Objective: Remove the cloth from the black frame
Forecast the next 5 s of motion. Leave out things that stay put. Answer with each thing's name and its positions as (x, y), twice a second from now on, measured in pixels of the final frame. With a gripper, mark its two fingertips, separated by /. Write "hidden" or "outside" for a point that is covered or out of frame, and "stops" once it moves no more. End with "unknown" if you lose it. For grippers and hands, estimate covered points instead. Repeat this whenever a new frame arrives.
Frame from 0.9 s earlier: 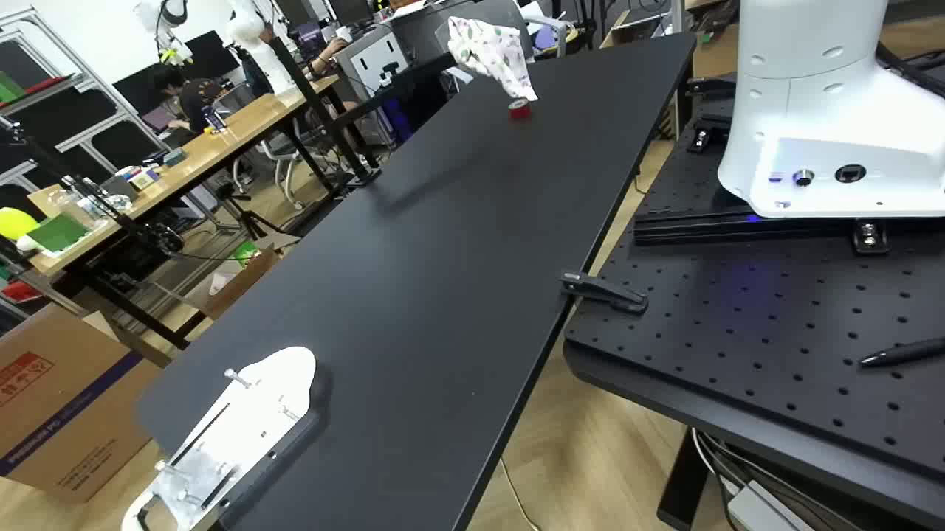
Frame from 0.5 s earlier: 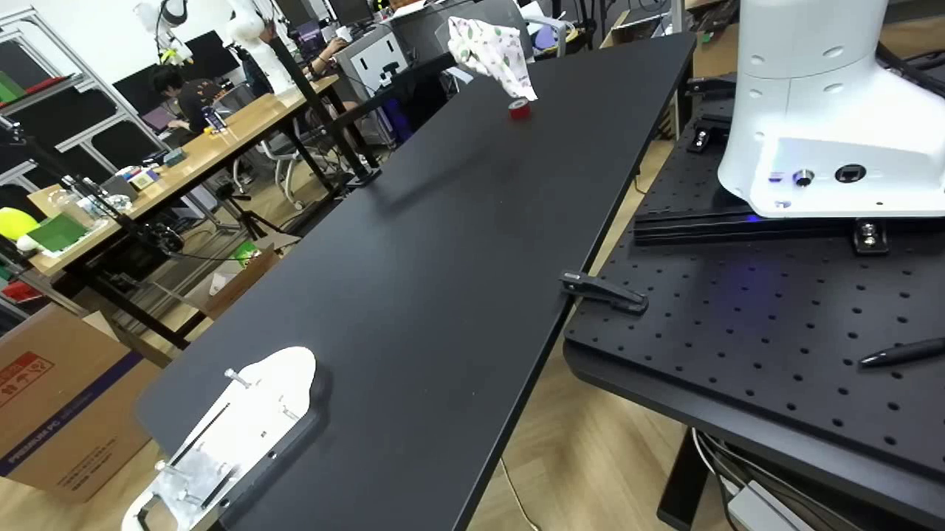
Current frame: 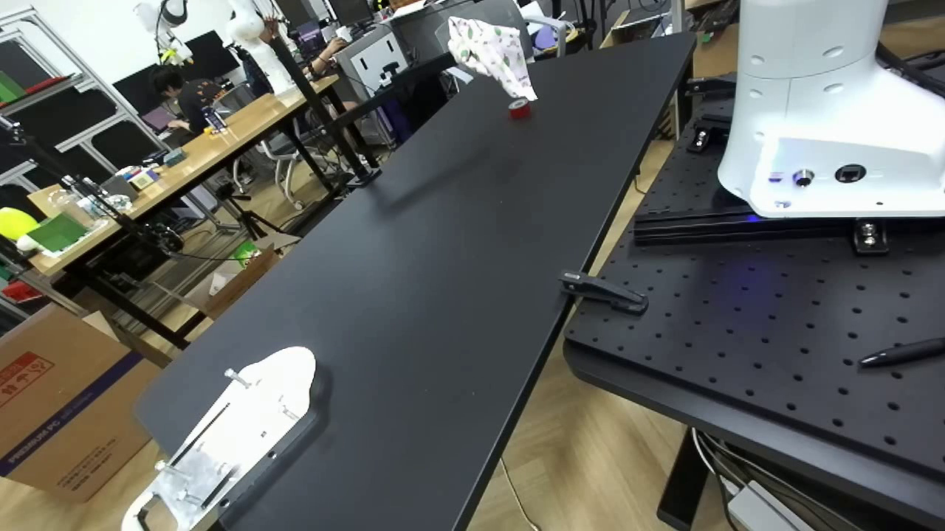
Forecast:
white patterned cloth: (495, 55) (495, 55) (495, 55) (495, 55) (495, 55) (495, 55) (496, 56) (486, 63) (470, 75) (453, 124) (470, 149)
black robot gripper: outside outside outside (446, 16)/(471, 9) (450, 19)/(472, 12) (458, 23)/(475, 18) (466, 28)/(477, 24) (461, 35)/(469, 32) (446, 44)/(453, 40) (428, 74)/(435, 71) (443, 102)/(450, 97)

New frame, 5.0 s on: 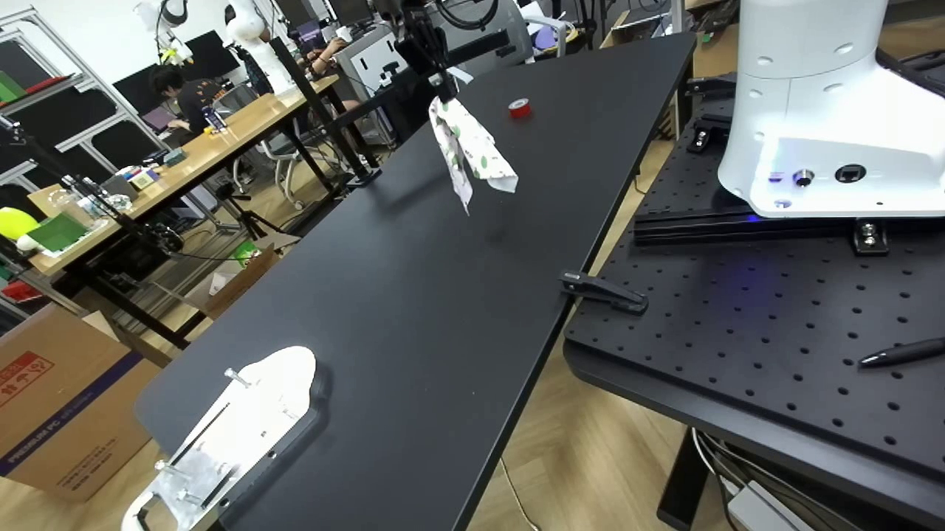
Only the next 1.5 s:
white patterned cloth: (470, 149) (478, 171) (489, 193) (489, 193)
black robot gripper: (443, 102)/(450, 97) (455, 124)/(464, 119) (456, 131)/(471, 121) (452, 129)/(477, 113)

